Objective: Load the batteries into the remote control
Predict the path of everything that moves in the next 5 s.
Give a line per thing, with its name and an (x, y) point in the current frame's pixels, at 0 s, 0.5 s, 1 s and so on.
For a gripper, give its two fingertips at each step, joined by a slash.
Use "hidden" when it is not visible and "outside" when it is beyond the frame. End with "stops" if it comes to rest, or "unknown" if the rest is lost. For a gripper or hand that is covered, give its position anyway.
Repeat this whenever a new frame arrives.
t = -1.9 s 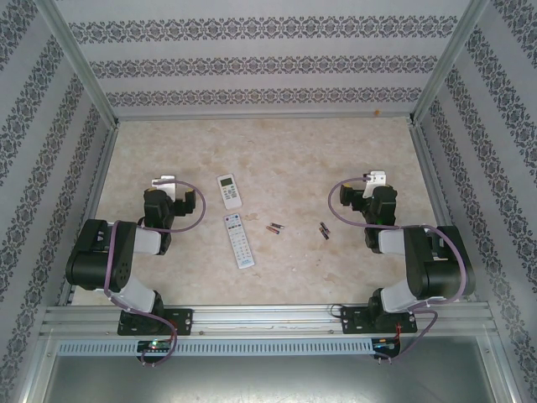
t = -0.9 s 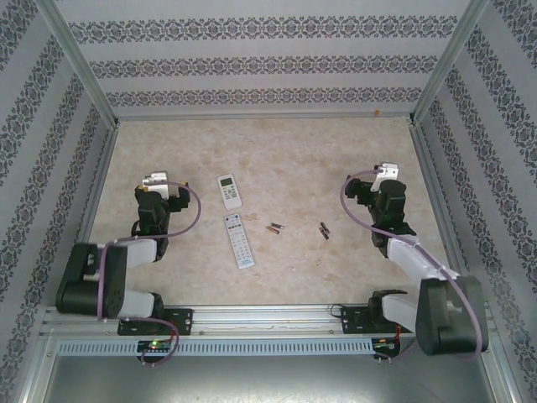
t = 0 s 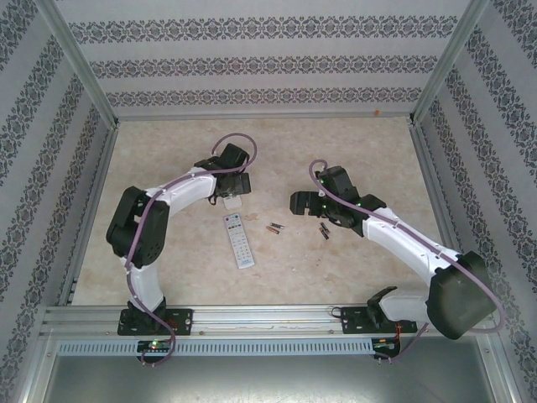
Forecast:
short white remote with display: (229, 191) (228, 192) (246, 145) (262, 120) (265, 113) (266, 134) (264, 139) (262, 138) (259, 134) (263, 134) (245, 127)
white battery cover: hidden hidden (253, 154) (266, 142) (270, 136) (272, 151) (272, 156) (271, 156) (272, 152) (279, 149) (295, 151)
robot's left gripper: (215, 190)/(241, 186) (219, 193)/(236, 191) (238, 163)/(250, 159) (264, 120)/(267, 114) (268, 113)/(267, 107) (251, 131)/(263, 122) (263, 144)/(265, 143) (261, 128)/(263, 129) (255, 125)/(257, 124) (257, 125)/(258, 123) (236, 117)/(237, 115)
robot's right gripper: (295, 202)/(323, 204) (298, 199)/(326, 201) (292, 166)/(313, 174) (273, 131)/(278, 140) (264, 129)/(264, 134) (266, 158)/(277, 153) (261, 172)/(281, 164) (274, 146)/(284, 160) (275, 146)/(277, 151) (285, 146)/(286, 150) (300, 152)/(300, 154)

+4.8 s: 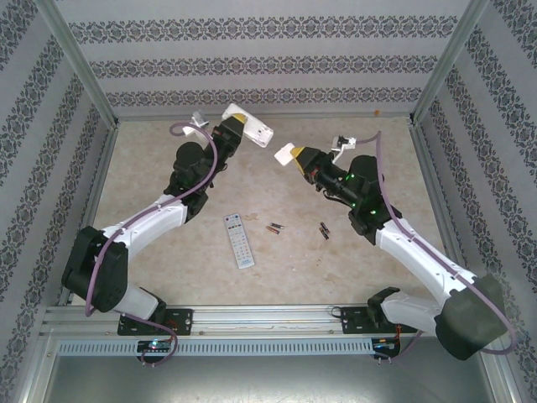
short white remote with display: (248, 125) (242, 129) (249, 149) (254, 150) (261, 148) (267, 154) (281, 189) (279, 197) stops
white battery cover: (285, 154) (309, 146) (329, 178) (336, 188) hidden hidden (336, 188) (336, 188) hidden hidden hidden
robot's left gripper: (242, 119)/(243, 117) (235, 123)/(236, 121) (245, 142)/(246, 140) (248, 143)/(249, 141) (258, 144)/(260, 143) (230, 148)/(250, 146) (213, 178)/(241, 183) (214, 182)/(241, 186) (219, 186)/(245, 190) (226, 188)/(250, 192) (225, 188)/(250, 192)
robot's right gripper: (293, 152)/(294, 154) (314, 144)/(315, 145) (329, 172)/(332, 176) (307, 141)/(330, 139) (262, 168)/(277, 150) (275, 166)/(281, 152) (285, 202)/(285, 190) (286, 204)/(285, 185) (279, 187)/(292, 180) (272, 223)/(280, 217) (274, 228)/(281, 223)

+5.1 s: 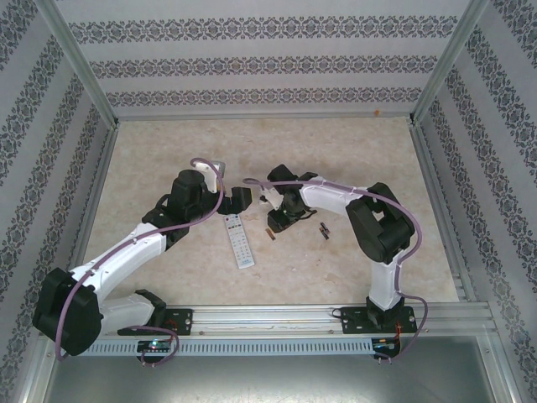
orange battery: (270, 234) (260, 240) (251, 245) stops
robot's left gripper: (225, 188)/(250, 192) (227, 190)/(251, 192) (234, 195)/(257, 196) (235, 196)/(258, 196) (253, 193)/(266, 191) (258, 200)/(268, 199) (258, 201)/(266, 200) stops
robot's right gripper: (275, 229)/(281, 224) (282, 221)/(283, 220) (293, 200)/(295, 200) (290, 198)/(295, 198) (291, 193)/(296, 193) (291, 196)/(294, 196) (291, 195)/(293, 195) (290, 193)/(294, 193) (290, 194)/(296, 194) (290, 197)/(293, 198) (290, 197)/(293, 197)

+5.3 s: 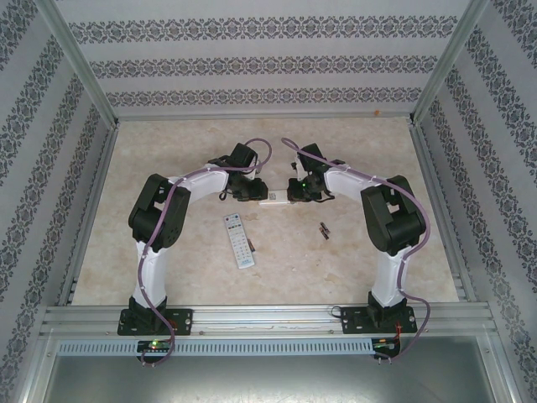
black battery: (324, 233) (324, 233) (324, 233) (324, 233) (324, 233) (324, 233) (324, 233) (324, 233) (323, 233) (312, 215) (296, 193)
robot's left gripper: (257, 198)/(264, 197) (257, 197)/(264, 197) (257, 197)/(264, 197) (252, 195)/(266, 194) (254, 180)/(272, 179) (256, 184)/(274, 184) (255, 184)/(274, 184) (255, 184)/(274, 183) (255, 184)/(274, 183) (254, 188)/(274, 187) (252, 193)/(272, 191)
robot's right gripper: (291, 197)/(293, 197) (291, 196)/(293, 196) (291, 195)/(293, 195) (295, 181)/(304, 181) (319, 217)/(329, 218) (320, 223)/(326, 224) (323, 222)/(328, 223) (324, 221)/(331, 221) (321, 234)/(327, 235) (315, 209)/(317, 209) (296, 191)/(298, 191)

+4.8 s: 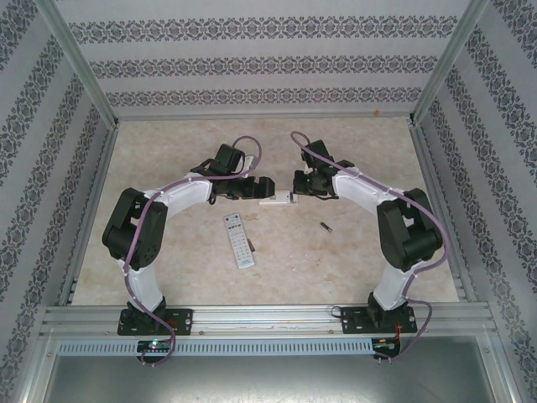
black battery: (296, 190) (295, 197) (294, 197) stops
robot's left gripper: (252, 193)/(273, 192) (251, 193)/(272, 191) (251, 192)/(272, 191) (248, 192)/(268, 191) (253, 195)/(267, 194) (253, 200)/(265, 199) (253, 201)/(265, 199) (252, 200)/(264, 198) (251, 199)/(265, 197) (250, 196)/(267, 194) (256, 193)/(268, 191)
robot's right gripper: (299, 187)/(301, 187) (295, 194)/(297, 195) (294, 194)/(296, 194) (293, 192)/(299, 193) (294, 189)/(298, 190) (293, 192)/(296, 193) (296, 196)/(297, 196) (301, 203)/(301, 203) (294, 191)/(298, 192) (295, 197)/(297, 197) (294, 197)/(297, 198)

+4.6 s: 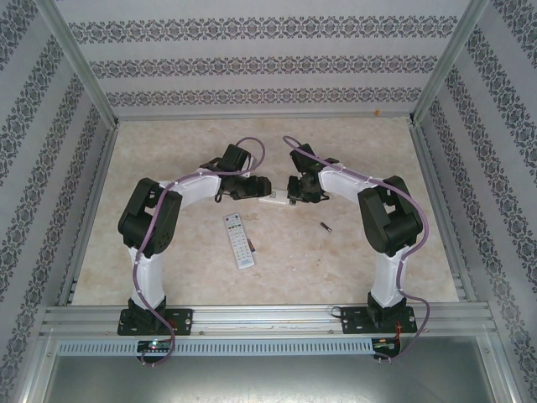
white battery cover: (336, 188) hidden hidden hidden (336, 188) (336, 188) (336, 188) (336, 188) (332, 185) (324, 178) (307, 174)
robot's left gripper: (251, 193)/(268, 191) (256, 193)/(268, 191) (256, 193)/(266, 192) (254, 195)/(266, 193) (251, 194)/(266, 192) (250, 192)/(266, 190) (250, 192)/(266, 190) (247, 192)/(266, 189) (247, 187)/(269, 185) (247, 187)/(270, 186) (270, 165)/(280, 186)
robot's right gripper: (295, 197)/(297, 197) (294, 198)/(297, 198) (295, 204)/(297, 204) (296, 210)/(298, 210) (292, 198)/(297, 199) (292, 199)/(296, 199) (292, 200)/(294, 200) (297, 188)/(305, 189) (330, 180)/(341, 182) (332, 187)/(334, 187) (299, 167)/(300, 167)

